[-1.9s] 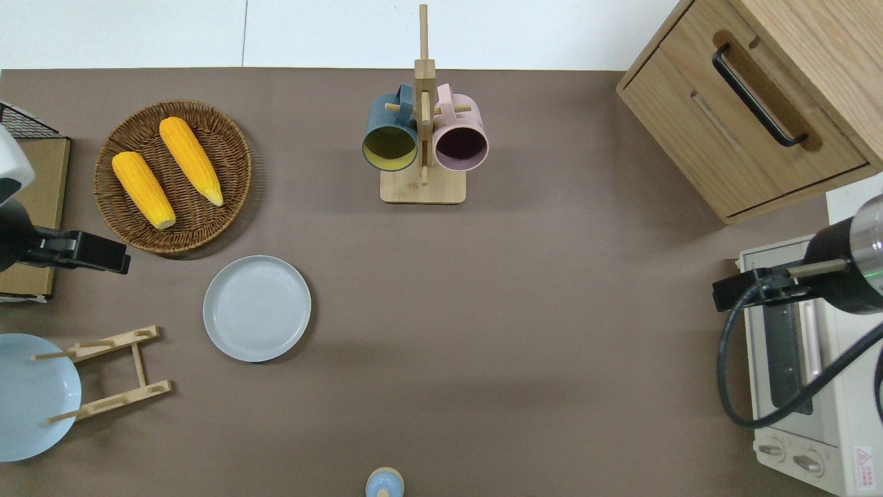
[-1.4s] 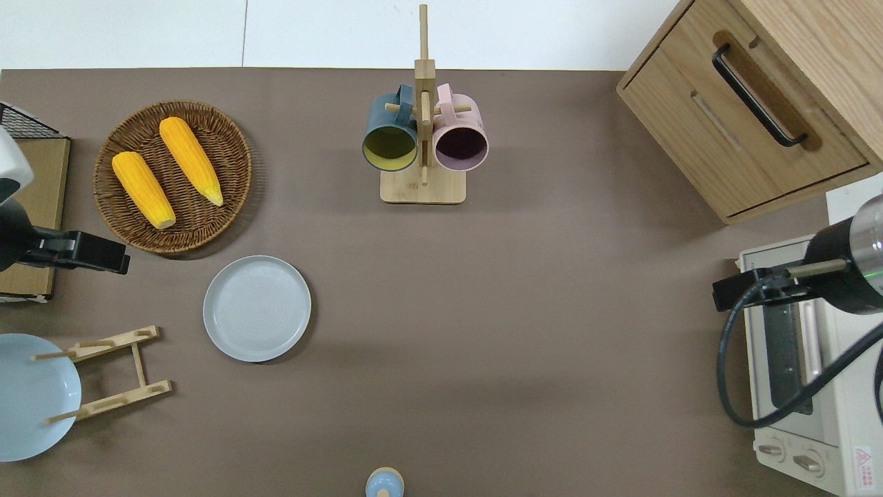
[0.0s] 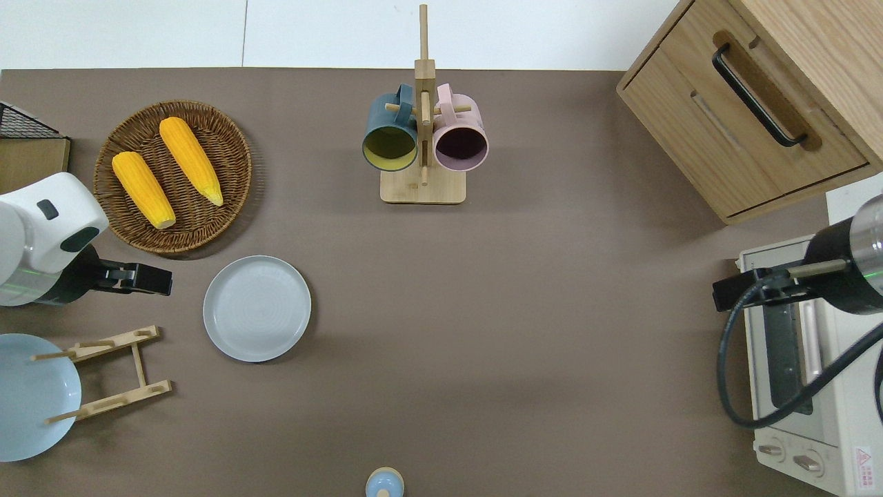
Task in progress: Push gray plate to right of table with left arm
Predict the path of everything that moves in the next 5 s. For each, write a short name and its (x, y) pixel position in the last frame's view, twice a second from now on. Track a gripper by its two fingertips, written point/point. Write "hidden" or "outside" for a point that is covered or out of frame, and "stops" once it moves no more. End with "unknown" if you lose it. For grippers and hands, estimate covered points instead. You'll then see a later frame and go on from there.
robot's left gripper: (162, 288)/(96, 285) (177, 289)/(115, 287) (188, 292)/(129, 289) (200, 298)/(144, 296) (209, 305)/(155, 303) (218, 312)/(166, 312) (227, 317)/(178, 318) (229, 318)/(180, 318) (230, 317)/(181, 317) (221, 316)/(198, 317) (210, 314)/(209, 314)

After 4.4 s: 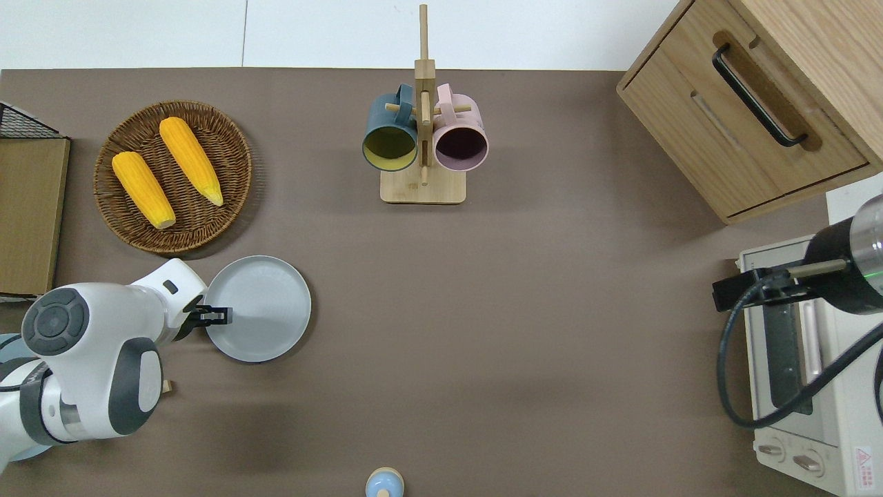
gray plate: (257, 308) (258, 309) (262, 310) (292, 311) (326, 312) (350, 314) (389, 318) (435, 318) (469, 317) (492, 317) (516, 316)
robot's left gripper: (224, 316)/(193, 317) (210, 314)/(209, 314) (211, 314)/(210, 314) (238, 314)/(238, 314) (281, 318)/(280, 318) (313, 323)/(312, 323) (343, 327)/(342, 327) (382, 328)/(382, 328) (424, 329)/(424, 329) (453, 329)/(453, 329) (487, 336)/(487, 336)

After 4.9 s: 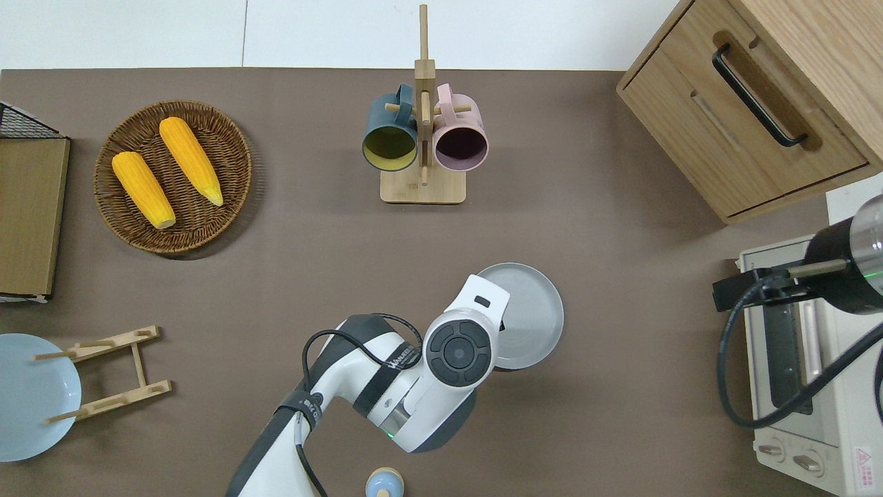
gray plate: (512, 316) (541, 318) (570, 320) stops
robot's left gripper: (483, 334)/(482, 334) (507, 338)/(507, 338) (521, 336)/(521, 336) (523, 336)/(519, 337) (540, 330)/(505, 343) (545, 328)/(499, 344) (526, 320)/(477, 334) (479, 316)/(424, 328) (415, 318)/(356, 326) (315, 310)/(250, 314) (208, 313)/(138, 312)

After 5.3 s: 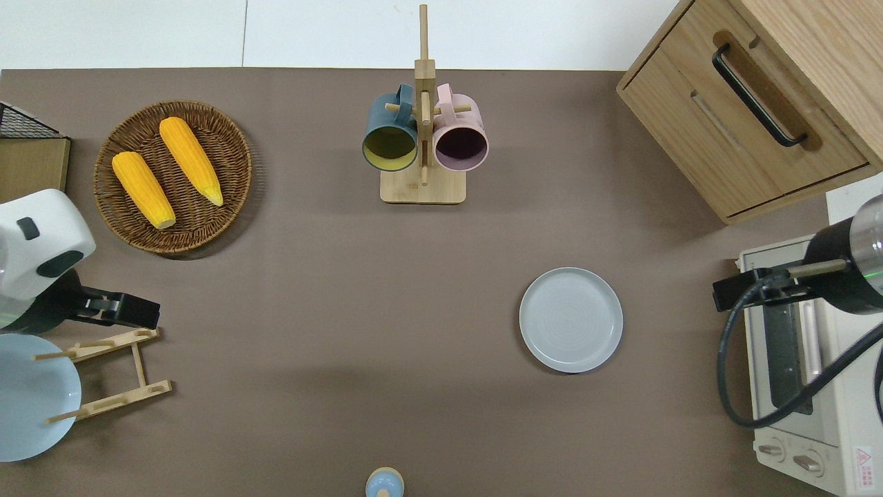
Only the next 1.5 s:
robot's left gripper: (154, 321)/(83, 314) (116, 319)/(44, 310) (119, 301)/(45, 290) (118, 291)/(43, 281)

